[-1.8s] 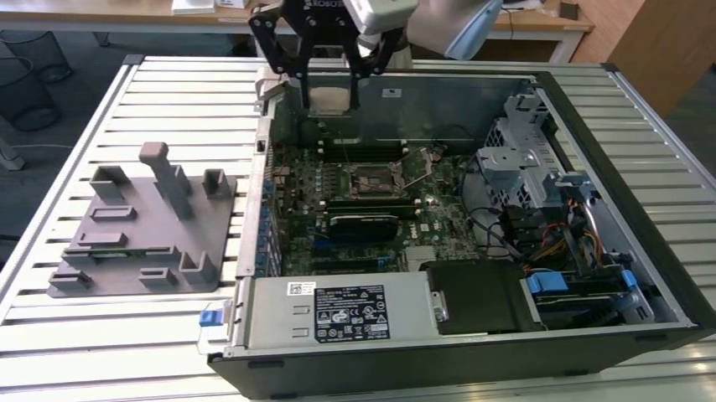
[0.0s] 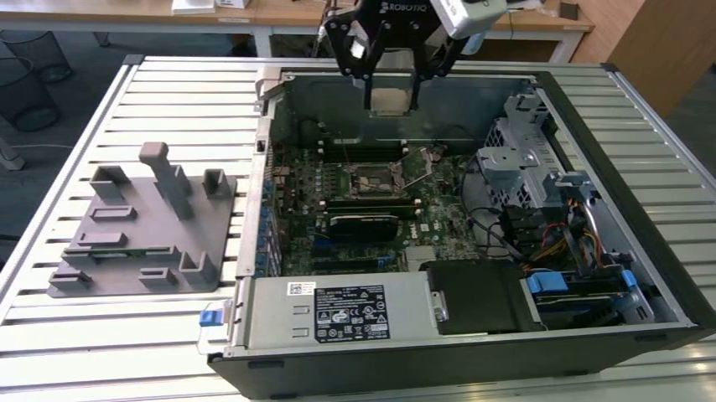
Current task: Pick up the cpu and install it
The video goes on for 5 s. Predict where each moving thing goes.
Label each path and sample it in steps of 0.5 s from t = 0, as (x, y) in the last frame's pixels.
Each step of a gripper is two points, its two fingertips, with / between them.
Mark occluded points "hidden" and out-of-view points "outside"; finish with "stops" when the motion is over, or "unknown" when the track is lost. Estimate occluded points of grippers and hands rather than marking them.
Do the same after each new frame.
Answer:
square silver CPU: (389, 100) (397, 98) (404, 96) (412, 95) (418, 95) stops
gripper: (405, 117)/(368, 117) (410, 112)/(374, 112) (418, 110)/(382, 110) (428, 110)/(392, 110) (433, 110)/(397, 110) (433, 110)/(397, 110) (434, 112)/(398, 110) stops

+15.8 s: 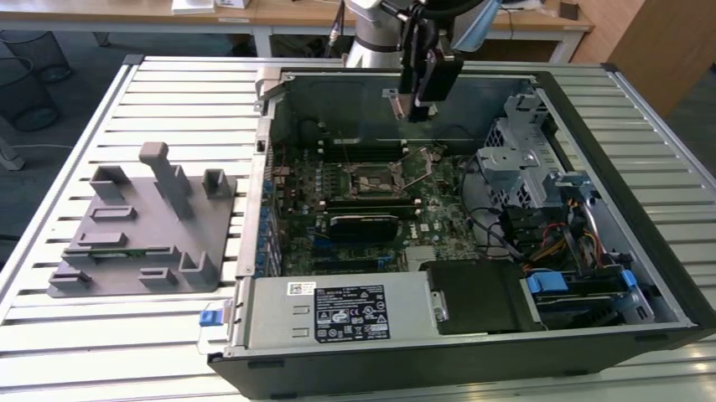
square silver CPU: (413, 105) (412, 107) (411, 109) (410, 111) (410, 113) (408, 115) (407, 118) (407, 120) (406, 122) (405, 125) (404, 128)
gripper: (413, 130)/(405, 107) (413, 130)/(405, 107) (412, 132)/(405, 109) (411, 135)/(404, 112) (409, 138)/(402, 115) (407, 141)/(401, 118) (407, 143)/(400, 120) (407, 144)/(400, 121) (406, 146)/(400, 123) (405, 149)/(398, 126) (404, 154)/(397, 131)

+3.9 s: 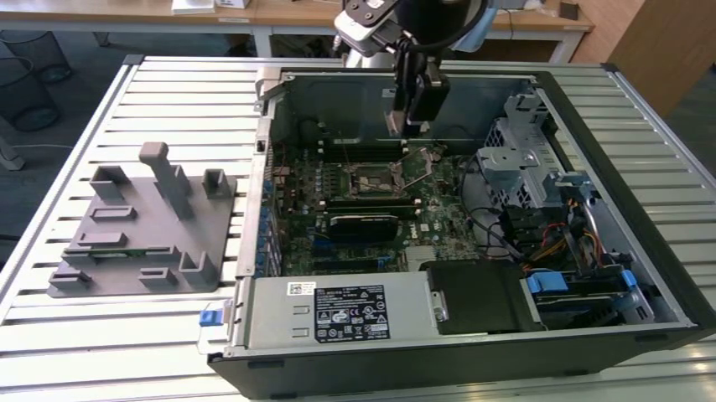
square silver CPU: (406, 122) (405, 125) (404, 128) (403, 131) (403, 131) (402, 131) (401, 132) stops
gripper: (406, 146)/(400, 123) (406, 148)/(399, 125) (404, 153)/(397, 130) (403, 154)/(396, 132) (402, 155)/(396, 132) (402, 155)/(396, 132) (401, 155)/(395, 133) stops

